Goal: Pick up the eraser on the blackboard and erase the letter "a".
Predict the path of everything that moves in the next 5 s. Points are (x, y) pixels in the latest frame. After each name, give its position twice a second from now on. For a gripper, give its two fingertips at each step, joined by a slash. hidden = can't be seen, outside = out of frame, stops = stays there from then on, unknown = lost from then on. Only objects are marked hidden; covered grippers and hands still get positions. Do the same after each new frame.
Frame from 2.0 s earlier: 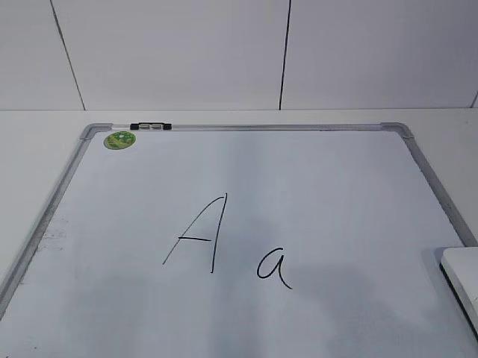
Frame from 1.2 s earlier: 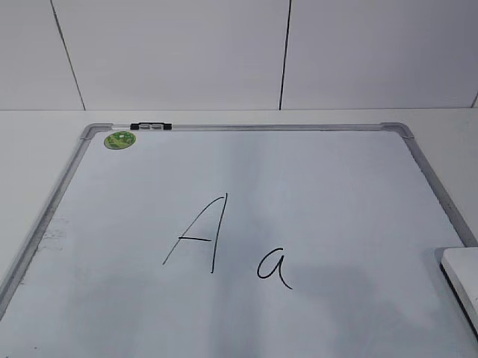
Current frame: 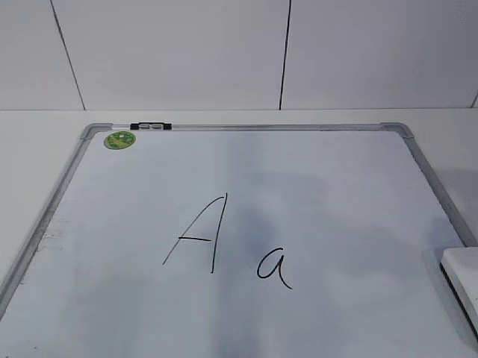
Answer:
white whiteboard eraser: (477, 294) (477, 294) (477, 294) (477, 294) (477, 294) (477, 294) (477, 294) (477, 294) (473, 288) (448, 257) (423, 256)
robot's right gripper: outside outside outside (474, 304)/outside (462, 306)/outside (458, 312)/outside (465, 311)/outside (464, 310)/outside (459, 300)/outside (423, 255)/(468, 251) (380, 249)/(420, 238)

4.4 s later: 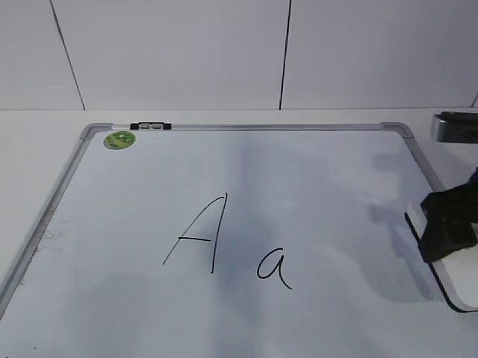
white whiteboard eraser: (451, 257) (426, 256) (400, 255) (390, 256) (385, 249) (387, 245) (386, 244) (385, 243) (381, 246) (369, 248) (341, 251)
robot's left gripper: outside outside outside outside outside (32, 162)/(50, 158) (57, 188)/(73, 185) (60, 205)/(74, 203) (67, 204)/(70, 204) stops
robot's right gripper: (429, 260)/(475, 258) (384, 247)/(425, 237) (360, 263)/(398, 247) (362, 267)/(400, 250) (357, 261)/(396, 245) (360, 256)/(397, 239) (358, 255)/(396, 238) (358, 255)/(396, 238) (358, 254)/(395, 237) (337, 268)/(373, 248) (311, 259)/(345, 238)

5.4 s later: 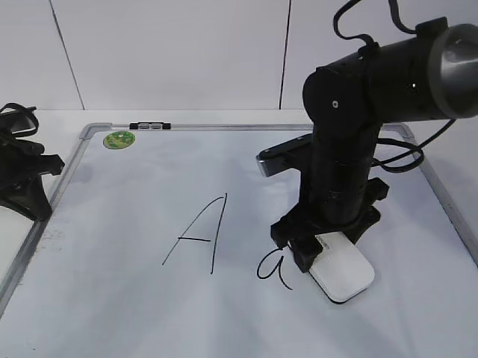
white whiteboard eraser: (329, 258) (307, 271) (295, 278) (311, 263) (328, 248) (360, 195) (407, 158) (463, 159) (460, 190) (450, 221) (446, 225)
robot's right gripper: (303, 269)/(336, 249) (291, 276)/(324, 256) (265, 305)/(297, 277) (291, 289)/(324, 263) (308, 272)/(342, 250) (320, 170)/(363, 156) (381, 147)/(429, 138) (436, 153)/outside (434, 190)/outside (419, 220)/(461, 219) (416, 227)/(458, 225)

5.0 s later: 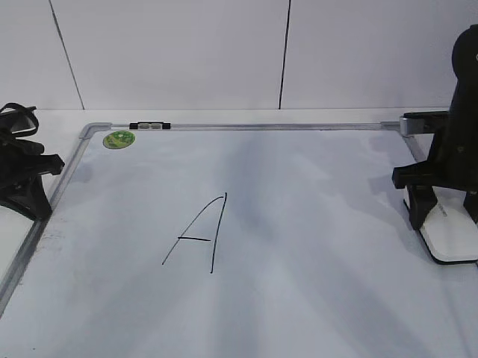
white whiteboard eraser: (445, 225) (442, 223) (439, 221) stops
robot's left gripper: (67, 204)/(70, 203) (67, 204)/(70, 203) (68, 204)/(70, 203) (68, 203)/(71, 203) (68, 203)/(71, 202) (63, 203)/(76, 201) (51, 159)/(75, 156) (22, 97)/(50, 93) outside/(24, 42) outside outside
robot's right gripper: (416, 227)/(458, 225) (414, 224)/(456, 222) (411, 221)/(452, 219) (411, 222)/(452, 220) (407, 221)/(458, 218) (404, 188)/(455, 184) (401, 145)/(453, 145) (423, 93)/(476, 95) outside outside outside

